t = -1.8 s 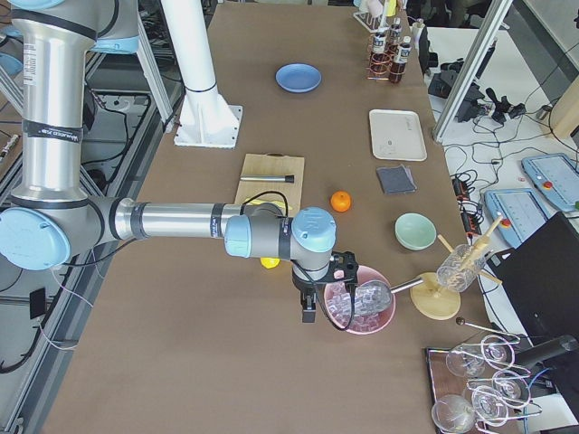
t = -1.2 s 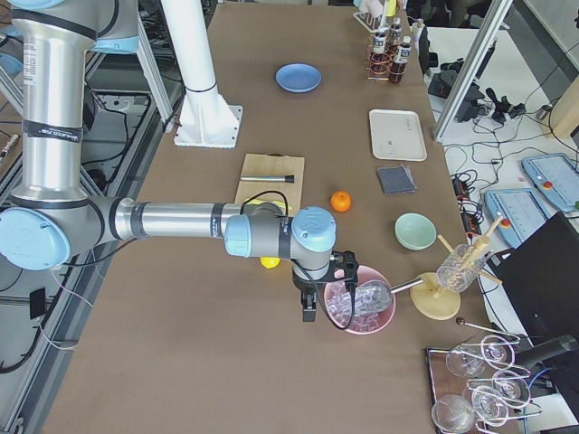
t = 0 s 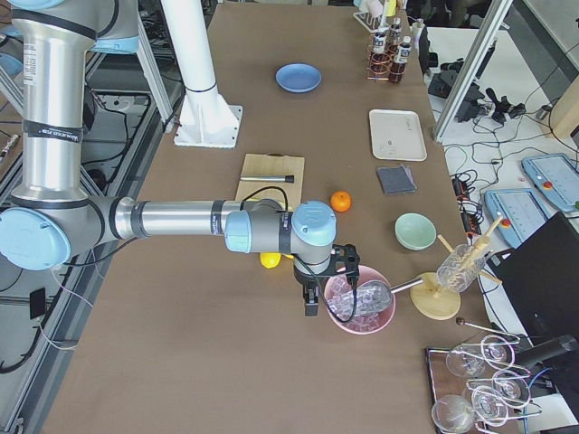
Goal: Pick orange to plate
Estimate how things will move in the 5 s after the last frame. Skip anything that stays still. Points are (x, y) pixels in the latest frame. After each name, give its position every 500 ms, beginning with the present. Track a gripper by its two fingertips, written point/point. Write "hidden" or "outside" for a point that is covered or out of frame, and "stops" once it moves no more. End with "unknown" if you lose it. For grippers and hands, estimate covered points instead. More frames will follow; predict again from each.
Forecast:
blue plate: (299, 78) (299, 78) (299, 78) (299, 78) (299, 78) (299, 78) (299, 78) (299, 78) (308, 90) (320, 105) (328, 122)
robot's left gripper: outside outside outside (321, 23)/(317, 27) (309, 51)/(307, 55) (305, 64)/(303, 66) (303, 68)/(302, 69) (303, 68)/(302, 69) (306, 70)/(306, 70) (320, 95)/(320, 95) (327, 111)/(327, 111)
robot's right gripper: (308, 277)/(310, 309) (312, 262)/(314, 295) (320, 232)/(323, 262) (333, 205)/(334, 230) (332, 191)/(332, 213) stops

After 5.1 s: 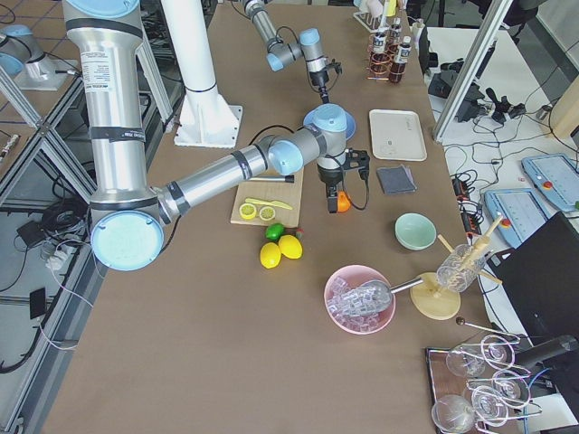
orange: (340, 202) (340, 202) (340, 202) (340, 202) (340, 202) (340, 202) (340, 202) (340, 202) (340, 202) (340, 202) (341, 174)
robot's left gripper: (327, 112)/(327, 112) (324, 107)/(325, 110) (333, 57)/(332, 62) (340, 3)/(335, 11) outside outside stops
robot's right gripper: (332, 190)/(333, 212) (332, 188)/(334, 210) (337, 178)/(340, 199) (337, 178)/(341, 198) (337, 180)/(340, 201) (338, 186)/(341, 207) (345, 184)/(346, 202) (347, 193)/(348, 211) (343, 194)/(344, 213) (341, 195)/(342, 213) (344, 181)/(343, 196)

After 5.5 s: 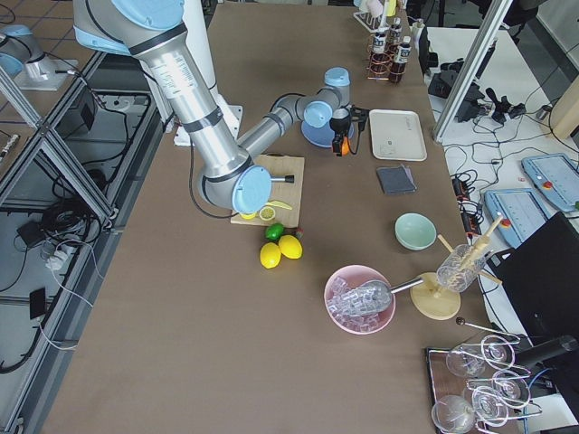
orange: (341, 146) (333, 133) (325, 122) stops
robot's right gripper: (343, 143)/(339, 155) (336, 122)/(330, 133) (328, 122)/(322, 132) (328, 125)/(322, 135) (335, 118)/(330, 131) (354, 127)/(351, 143) (354, 189)/(358, 211) (330, 252)/(339, 280) (299, 282)/(302, 314) (295, 287)/(296, 321) (295, 292)/(298, 326)

